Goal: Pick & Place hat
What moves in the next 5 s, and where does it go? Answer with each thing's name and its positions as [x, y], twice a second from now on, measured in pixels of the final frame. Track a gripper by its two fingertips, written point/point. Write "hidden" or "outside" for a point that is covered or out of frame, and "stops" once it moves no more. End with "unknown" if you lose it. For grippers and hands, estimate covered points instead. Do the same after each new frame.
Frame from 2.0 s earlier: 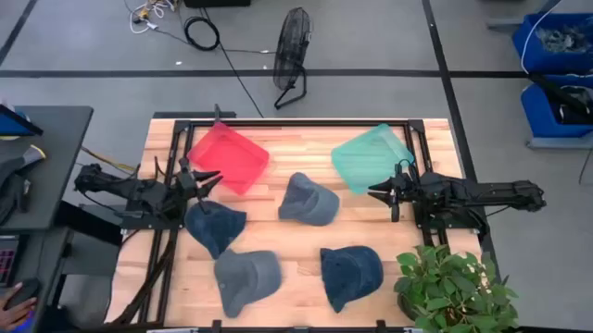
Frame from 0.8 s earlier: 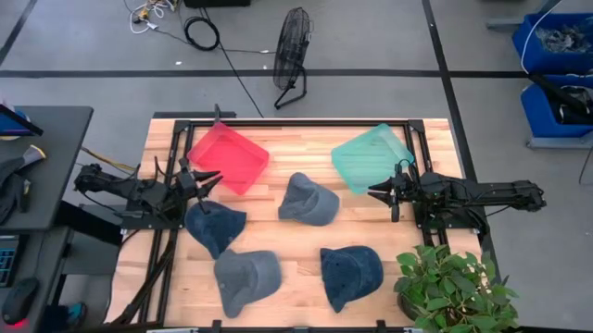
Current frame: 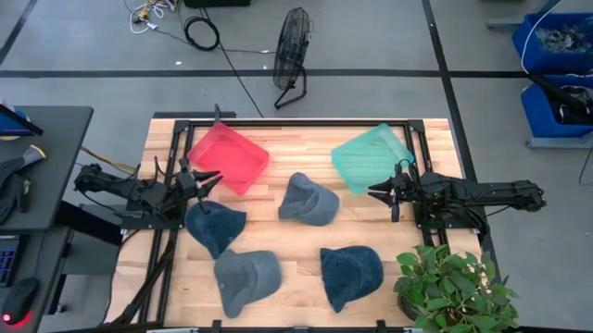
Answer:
robot's left gripper: [220, 172]/[222, 176] [220, 172]/[222, 176] [220, 172]/[222, 176] [220, 172]/[222, 176] [220, 172]/[222, 176] [220, 172]/[222, 176] [221, 173]/[223, 177] [218, 167]/[220, 171] [212, 164]/[216, 173] [220, 159]/[224, 171] [228, 161]/[232, 173]
robot's right gripper: [368, 193]/[368, 188] [368, 193]/[368, 188] [368, 193]/[368, 188] [368, 193]/[368, 188] [368, 193]/[368, 188] [368, 192]/[368, 187] [372, 173]/[375, 170] [373, 170]/[376, 167] [368, 179]/[369, 172] [351, 209]/[350, 199] [347, 262]/[346, 252]

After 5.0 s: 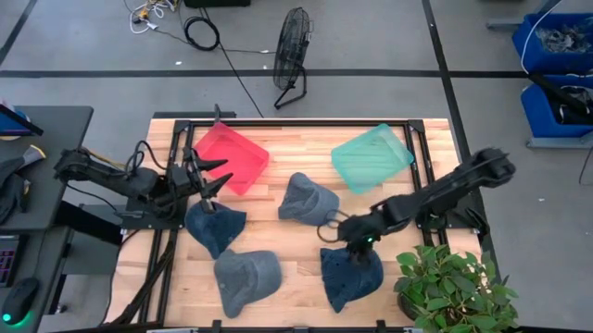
navy blue cap: [350, 276] [352, 275] [355, 262] [364, 225] [373, 189] [382, 153] [373, 161] stops
robot's left gripper: [228, 161]/[232, 173] [228, 161]/[232, 174] [228, 162]/[233, 174] [229, 162]/[233, 175] [230, 164]/[235, 176] [231, 165]/[235, 177] [231, 165]/[235, 177] [231, 165]/[235, 177] [232, 165]/[236, 177] [236, 175]/[242, 184] [215, 204]/[221, 212]
robot's right gripper: [347, 262]/[346, 252] [345, 263]/[345, 257] [345, 248]/[345, 248] [369, 162]/[369, 162] [370, 131]/[370, 131] [372, 140]/[372, 140] [364, 149]/[364, 148] [367, 162]/[367, 155] [360, 167]/[360, 161] [344, 173]/[345, 167] [335, 170]/[336, 165]

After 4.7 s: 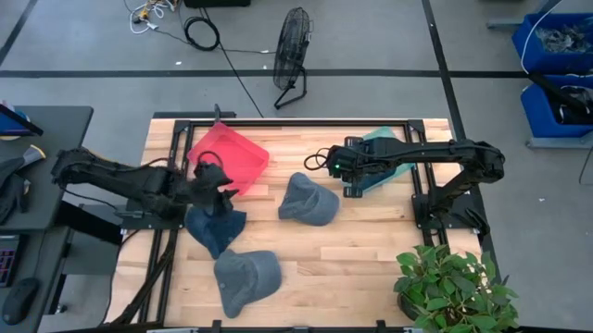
navy blue cap: [215, 227] [215, 227] [215, 227] [217, 226] [229, 214] [257, 186] [285, 166] [298, 164] [300, 168] [304, 173] [344, 160]
robot's left gripper: [233, 183]/[238, 192] [210, 214]/[217, 222] [207, 220]/[215, 227] [204, 223]/[211, 230] [218, 220]/[218, 220] [245, 188]/[245, 189] [278, 161]/[278, 161] [289, 164]/[289, 164] [293, 162]/[293, 162] [290, 151]/[292, 157] [288, 149]/[291, 158]
robot's right gripper: [343, 172]/[344, 167] [330, 169]/[331, 164] [329, 169]/[330, 163] [327, 170]/[328, 160] [318, 172]/[320, 161] [308, 182]/[308, 170] [298, 181]/[299, 169] [300, 172]/[301, 160] [304, 166]/[305, 160] [312, 167]/[313, 166] [359, 142]/[359, 142]

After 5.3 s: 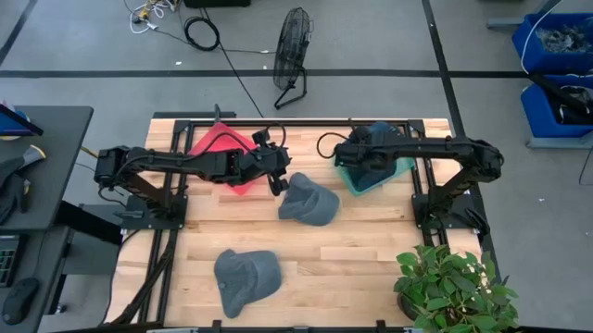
navy blue cap: [372, 150] [370, 160] stops
grey cap: [309, 201] [309, 201] [309, 201] [309, 201] [309, 201] [309, 199] [300, 190] [277, 173] [254, 157] [247, 162] [241, 167]
robot's left gripper: [287, 149]/[290, 158] [285, 151]/[288, 159] [285, 150]/[288, 159] [280, 152]/[282, 161] [293, 179]/[292, 187] [305, 181]/[303, 188] [302, 182]/[302, 183] [293, 170]/[293, 171] [248, 142]/[248, 142] [224, 144]/[224, 144] [235, 154]/[235, 155]
robot's right gripper: [373, 139]/[373, 139] [377, 150]/[377, 150] [376, 159]/[380, 156] [376, 158]/[382, 152] [359, 161]/[364, 155] [361, 166]/[365, 160] [361, 166]/[365, 160] [360, 166]/[364, 160] [357, 165]/[362, 159] [355, 165]/[359, 159] [352, 165]/[356, 159]

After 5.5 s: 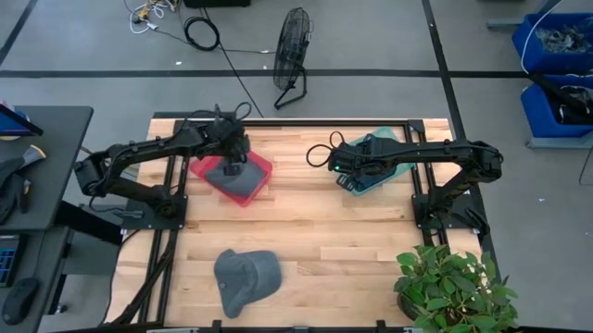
grey cap: [246, 279] [246, 279] [246, 279] [245, 280] [243, 277] [233, 251] [229, 209] [224, 167] [230, 162] [238, 166] [238, 166]
robot's left gripper: [242, 145]/[243, 154] [260, 199]/[257, 207] [247, 243]/[243, 255] [247, 256]/[243, 267] [245, 261]/[244, 262] [232, 224]/[232, 225] [223, 161]/[223, 161] [228, 141]/[228, 141] [237, 149]/[236, 150] [237, 148]/[233, 152] [228, 136]/[227, 140]
robot's right gripper: [351, 164]/[355, 159] [350, 164]/[354, 158] [349, 164]/[353, 158] [345, 164]/[350, 158] [345, 164]/[349, 158] [344, 163]/[349, 158] [341, 162]/[345, 157] stops

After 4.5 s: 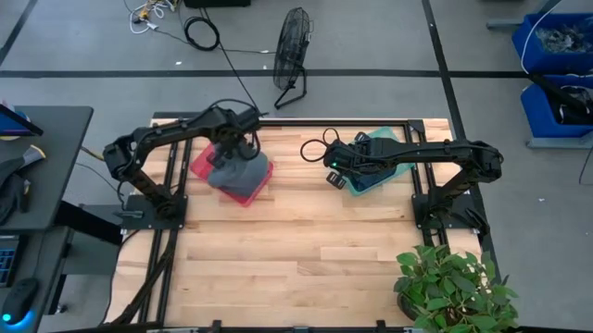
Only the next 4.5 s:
robot's left gripper: [237, 148]/[233, 152] [228, 136]/[227, 140] [210, 138]/[212, 140] [226, 162]/[226, 163] [223, 170]/[224, 170] [228, 174]/[228, 175] stops
robot's right gripper: [339, 162]/[343, 156] [340, 162]/[344, 156] [350, 161]/[352, 154] [356, 188]/[355, 181] [372, 194]/[370, 186] stops

